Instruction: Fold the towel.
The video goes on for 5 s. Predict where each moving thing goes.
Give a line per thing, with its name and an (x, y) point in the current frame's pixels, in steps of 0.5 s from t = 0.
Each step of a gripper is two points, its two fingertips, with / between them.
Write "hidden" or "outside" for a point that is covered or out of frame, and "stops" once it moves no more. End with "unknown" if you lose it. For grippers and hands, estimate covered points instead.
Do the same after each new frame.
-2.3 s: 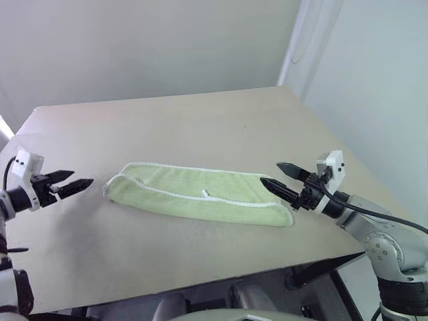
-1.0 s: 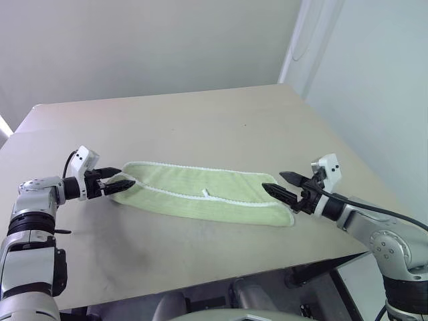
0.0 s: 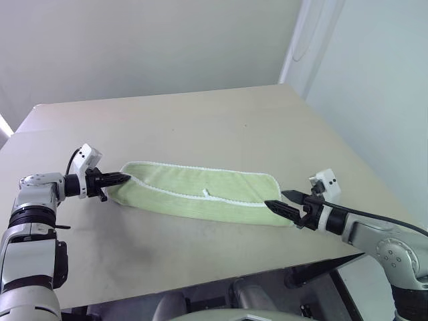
light green towel with white trim: (199, 193) (199, 193) (199, 193) (208, 138) (207, 130) (195, 188) (191, 195) (193, 192) (193, 190) (191, 191) (187, 191)
left gripper: (129, 175)/(131, 177) (128, 175)/(130, 177) (130, 174)/(132, 176) (123, 104)/(125, 106) (116, 101)/(118, 102) (104, 176)/(106, 178) (105, 175)/(107, 177) (117, 168)/(120, 170) (117, 163)/(127, 168) (132, 154)/(144, 164) (154, 163)/(163, 180)
right gripper: (281, 192)/(264, 201) (281, 203)/(265, 213) (276, 204)/(273, 206) (298, 110)/(295, 112) (298, 118)/(296, 119) (286, 190)/(283, 192) (279, 187)/(276, 189) (275, 180)/(272, 181) (275, 176)/(266, 180) (279, 186)/(272, 183) (278, 200)/(272, 191)

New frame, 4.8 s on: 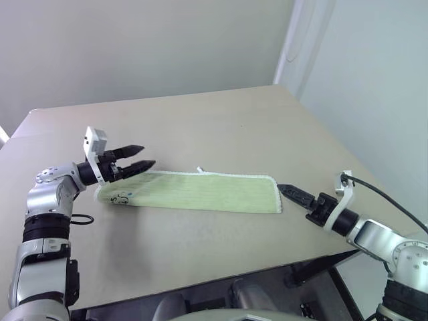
light green towel with white trim: (189, 191) (185, 191) (185, 191) (193, 190) (210, 189) (222, 189) (214, 190) stops
left gripper: (144, 147)/(156, 161) (168, 187)/(173, 209) (172, 185)/(177, 205) (175, 181)/(181, 200) (171, 179)/(178, 198) (169, 173)/(178, 191) (171, 172)/(179, 190) (170, 172)/(178, 190) (163, 172)/(172, 189) (147, 175)/(158, 188) (155, 184)/(163, 188)
right gripper: (282, 193)/(277, 185) (271, 210)/(263, 199) (265, 210)/(255, 191) (269, 199)/(262, 184) (277, 185)/(275, 182) (263, 177)/(261, 177) (235, 194)/(233, 195) (239, 182)/(225, 189) (245, 168)/(229, 176) (237, 178)/(220, 189) (243, 173)/(226, 181)

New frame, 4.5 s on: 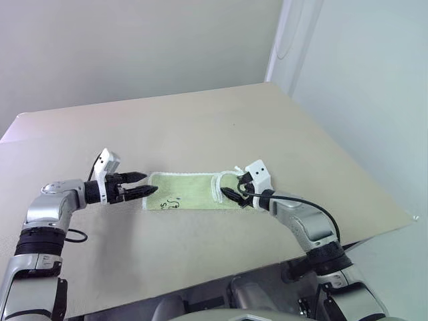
light green towel with white trim: (208, 191) (211, 191) (214, 191) (217, 191) (207, 190) (197, 189) (201, 188) (207, 188) (214, 190) (221, 191) (221, 191)
left gripper: (147, 175)/(158, 188) (155, 184)/(163, 188) (164, 192)/(167, 189) (179, 193)/(183, 191) (163, 193)/(166, 192) (150, 191)/(152, 189) (169, 181)/(171, 180) (192, 180)/(194, 179) (215, 187)/(218, 186) (238, 194)/(241, 193) (238, 185)/(242, 189)
right gripper: (237, 178)/(220, 189) (243, 173)/(226, 181) (250, 168)/(233, 173) (253, 170)/(235, 175) (252, 172)/(234, 177) (250, 175)/(233, 181) (248, 176)/(232, 185) (256, 179)/(239, 189) (267, 184)/(249, 192) (279, 189)/(259, 196) (274, 188)/(255, 199)

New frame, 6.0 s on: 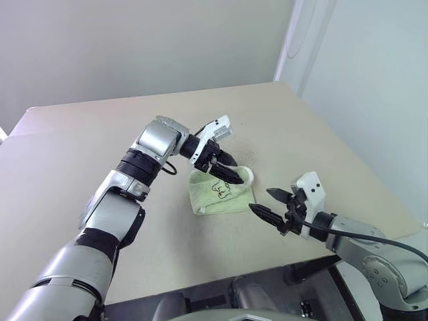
light green towel with white trim: (221, 191) (223, 191) (224, 191) (225, 191) (225, 191) (225, 191) (226, 191) (226, 190) (226, 191) (227, 192) (226, 181)
left gripper: (237, 166)/(244, 183) (228, 165)/(233, 185) (211, 167)/(216, 189) (205, 170)/(208, 194) (202, 176)/(203, 200) (185, 179)/(186, 204) (190, 176)/(192, 202) (195, 175)/(197, 201) (196, 173)/(199, 199) (197, 171)/(200, 197) (198, 171)/(202, 197)
right gripper: (266, 190)/(249, 204) (258, 184)/(241, 198) (249, 177)/(232, 190) (246, 173)/(229, 186) (250, 165)/(234, 180) (229, 194)/(221, 221) (229, 192)/(223, 218) (229, 189)/(224, 215) (231, 196)/(229, 211) (234, 203)/(233, 207) (234, 186)/(232, 189)

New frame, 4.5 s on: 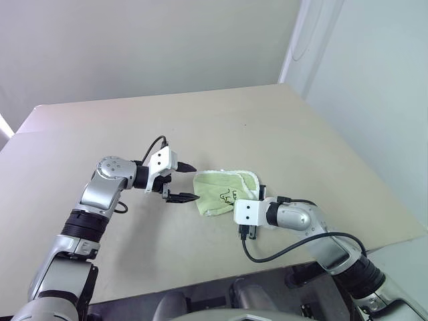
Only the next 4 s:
light green towel with white trim: (227, 192) (226, 181) (247, 162) (275, 156) (286, 164) (275, 178) (270, 186) (269, 188) (269, 190)
right gripper: (234, 203)/(233, 207) (234, 186)/(232, 189) (254, 159)/(252, 162) (282, 155)/(279, 158) (290, 171)/(287, 174) (279, 185)/(273, 192) (277, 185)/(266, 198) (274, 180)/(259, 193) (272, 176)/(253, 188)

